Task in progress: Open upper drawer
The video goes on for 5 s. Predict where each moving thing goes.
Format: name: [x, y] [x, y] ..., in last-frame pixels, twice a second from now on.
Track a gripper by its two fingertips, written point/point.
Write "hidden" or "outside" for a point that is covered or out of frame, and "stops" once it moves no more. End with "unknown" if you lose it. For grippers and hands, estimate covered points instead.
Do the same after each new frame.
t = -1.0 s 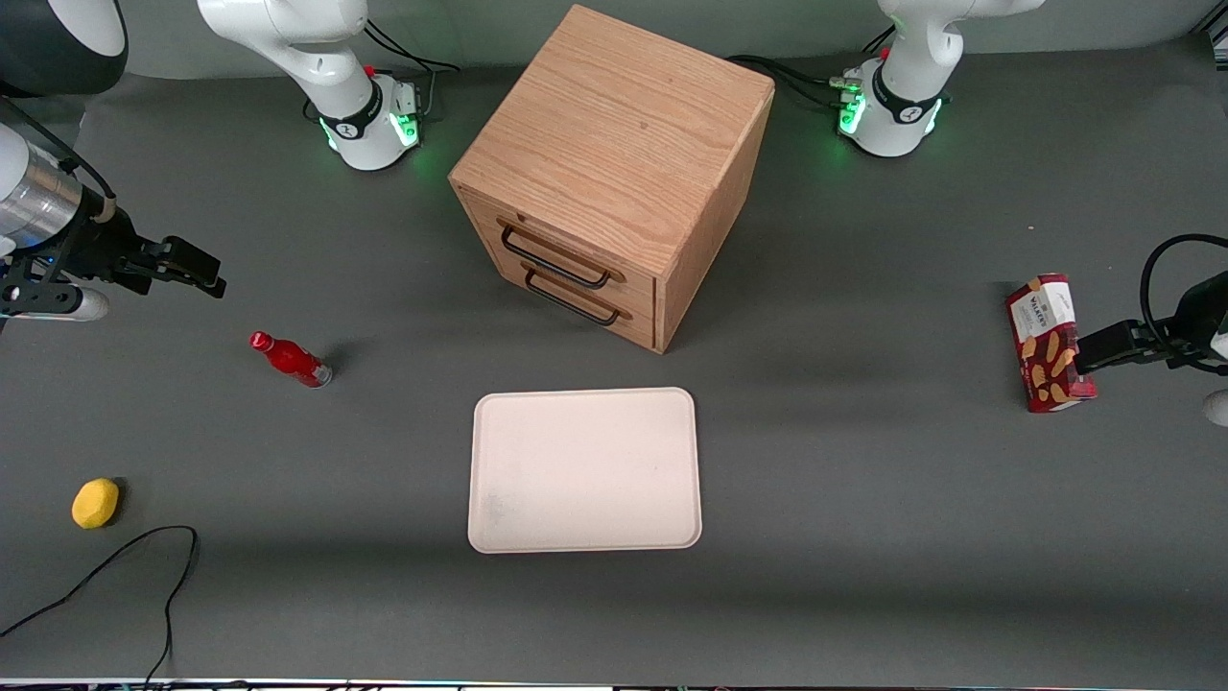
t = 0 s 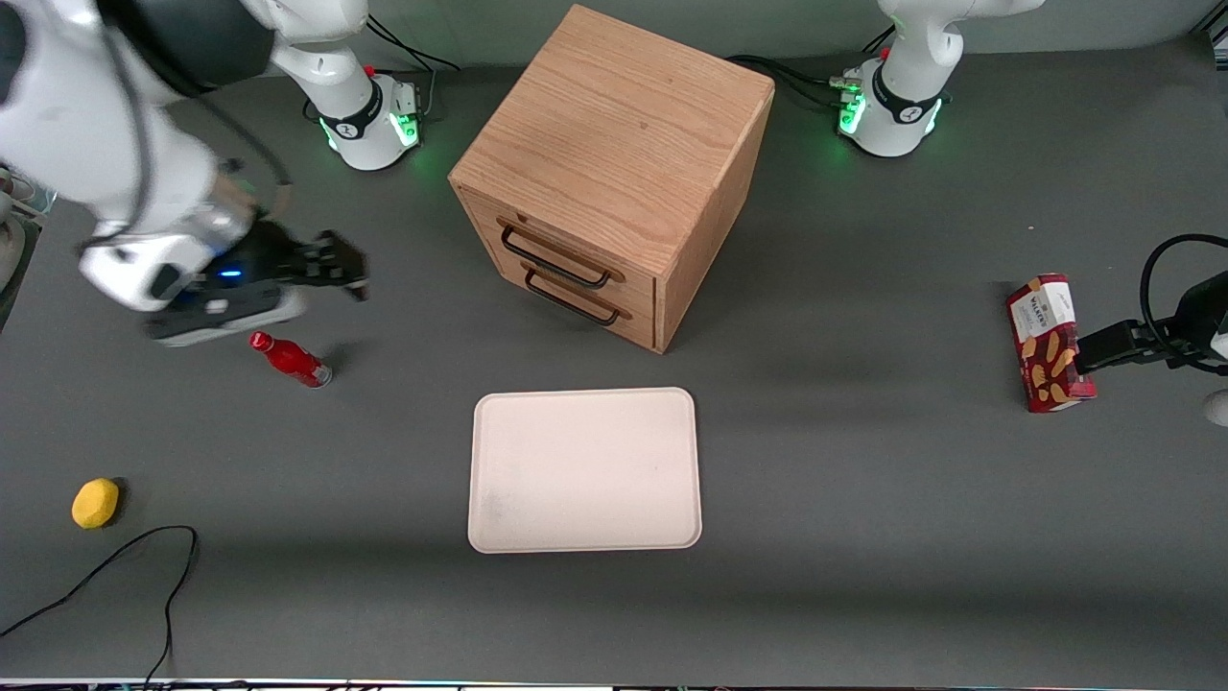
wooden upper drawer with black handle: [599, 190] [599, 190] [599, 190] [599, 190] [599, 190] [597, 195] [565, 248] [545, 282] [527, 312] [517, 328] [512, 334]
gripper: [289, 315]/[362, 295] [453, 282]/[508, 235] [481, 292]/[522, 238] [507, 306]/[544, 255] [522, 314]/[557, 265] [521, 321]/[556, 272] [476, 374]/[512, 325] [438, 414]/[476, 364] [411, 436]/[454, 388] [345, 468]/[398, 421] [212, 377]/[281, 347]

